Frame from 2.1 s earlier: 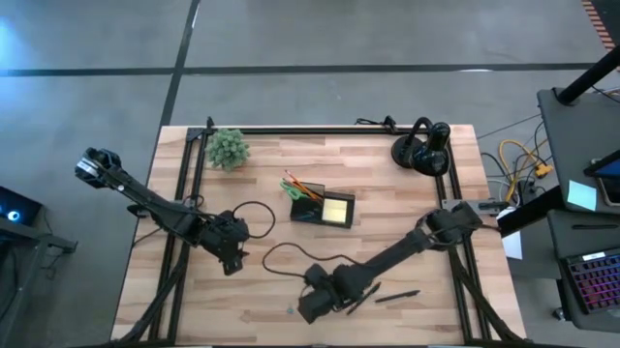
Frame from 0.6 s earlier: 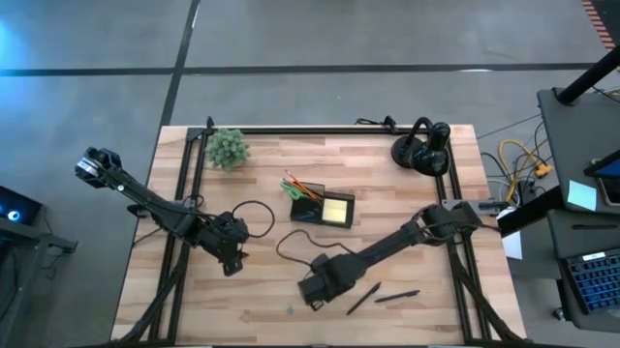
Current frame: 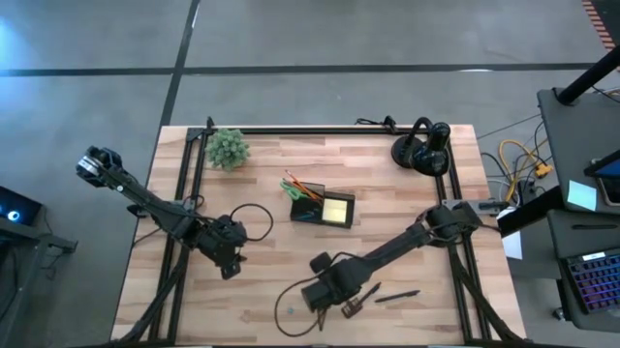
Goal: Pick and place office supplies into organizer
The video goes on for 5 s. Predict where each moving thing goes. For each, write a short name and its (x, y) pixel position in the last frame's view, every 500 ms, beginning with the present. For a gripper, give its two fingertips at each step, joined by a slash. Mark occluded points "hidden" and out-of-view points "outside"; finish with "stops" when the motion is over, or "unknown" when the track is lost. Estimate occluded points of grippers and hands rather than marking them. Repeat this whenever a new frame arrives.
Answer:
robot's right gripper: (333, 290)/(329, 284) (330, 291)/(325, 285) (331, 291)/(324, 284) (333, 290)/(327, 284) (330, 288)/(325, 284) (328, 286)/(325, 283) (328, 285)/(326, 283) (322, 277)/(321, 274) (313, 232)/(316, 229) (312, 219)/(315, 217) (314, 211)/(316, 209)

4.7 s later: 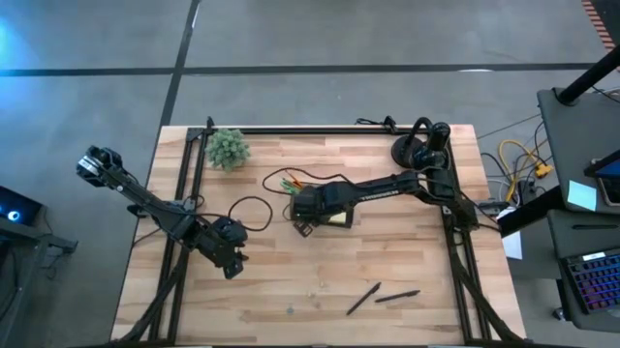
robot's right gripper: (313, 215)/(316, 213) (313, 213)/(317, 210) (311, 222)/(319, 216) (332, 283)/(336, 273) (321, 294)/(326, 282) (321, 292)/(323, 279) (320, 290)/(323, 280) (321, 289)/(323, 281) (323, 284)/(323, 281) (316, 245)/(318, 242) (307, 211)/(310, 210)

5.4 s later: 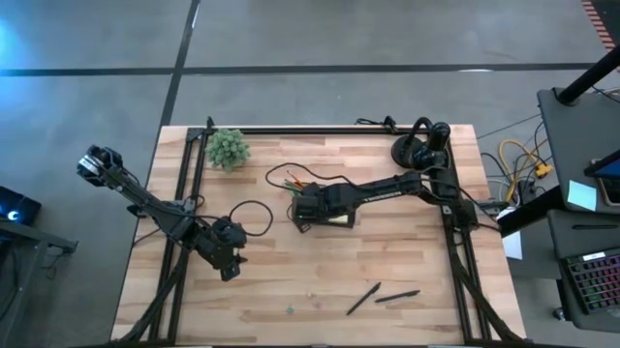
robot's right gripper: (313, 211)/(316, 210) (310, 217)/(318, 211) (313, 270)/(318, 260) (322, 314)/(325, 300) (318, 316)/(321, 303) (316, 311)/(319, 298) (317, 316)/(319, 302) (318, 313)/(319, 301) (318, 307)/(319, 299) (319, 304)/(319, 302) (318, 265)/(320, 262)

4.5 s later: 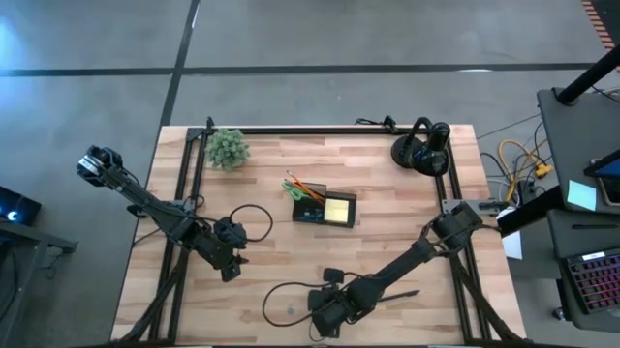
robot's left gripper: (245, 249)/(248, 261) (246, 250)/(248, 261) (245, 250)/(247, 262) (240, 239)/(243, 251) (238, 234)/(242, 246) (239, 238)/(243, 250) (243, 221)/(244, 231) (237, 230)/(237, 237) stops
robot's right gripper: (319, 304)/(319, 302) (317, 270)/(319, 267) (312, 230)/(314, 228) (311, 219)/(313, 218) (314, 213)/(319, 211) (309, 215)/(320, 211) (307, 221)/(318, 215) (315, 286)/(319, 273) (310, 307)/(311, 293) stops

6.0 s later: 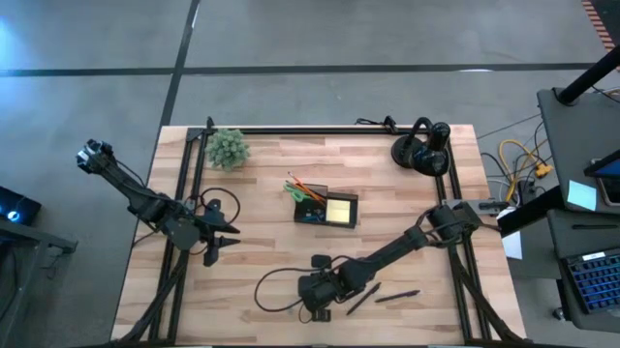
robot's left gripper: (240, 233)/(240, 241) (241, 234)/(241, 242) (241, 234)/(241, 242) (241, 230)/(242, 237) (241, 222)/(243, 231) (241, 229)/(242, 237) (246, 246)/(245, 254) (255, 266)/(256, 273) (280, 285)/(282, 287) (289, 312)/(298, 316) (281, 311)/(292, 317)
robot's right gripper: (309, 296)/(309, 292) (306, 280)/(307, 276) (315, 222)/(318, 221) (314, 209)/(317, 208) (312, 211)/(319, 208) (304, 259)/(314, 252) (298, 267)/(310, 265) (357, 280)/(370, 278) (383, 301)/(396, 297) (406, 315)/(419, 310) (411, 314)/(424, 308)

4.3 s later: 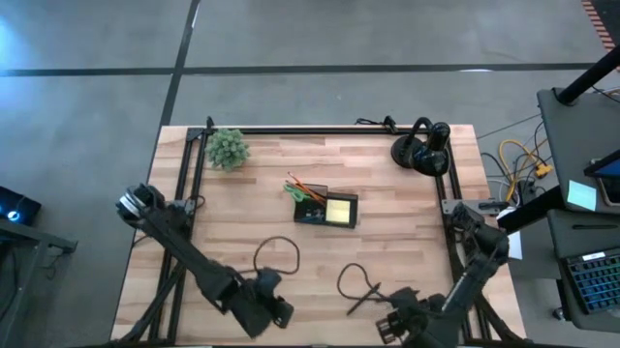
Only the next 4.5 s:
robot's left gripper: (284, 303)/(288, 306) (282, 310)/(293, 315) (286, 315)/(295, 318) (285, 309)/(293, 312) (284, 308)/(293, 311) (287, 311)/(295, 314) (285, 312)/(293, 316) (298, 318)/(299, 328) (298, 307)/(301, 317) (298, 306)/(300, 316)
robot's right gripper: (398, 312)/(411, 307) (411, 316)/(424, 310) (411, 313)/(424, 306) (411, 311)/(424, 305) stops

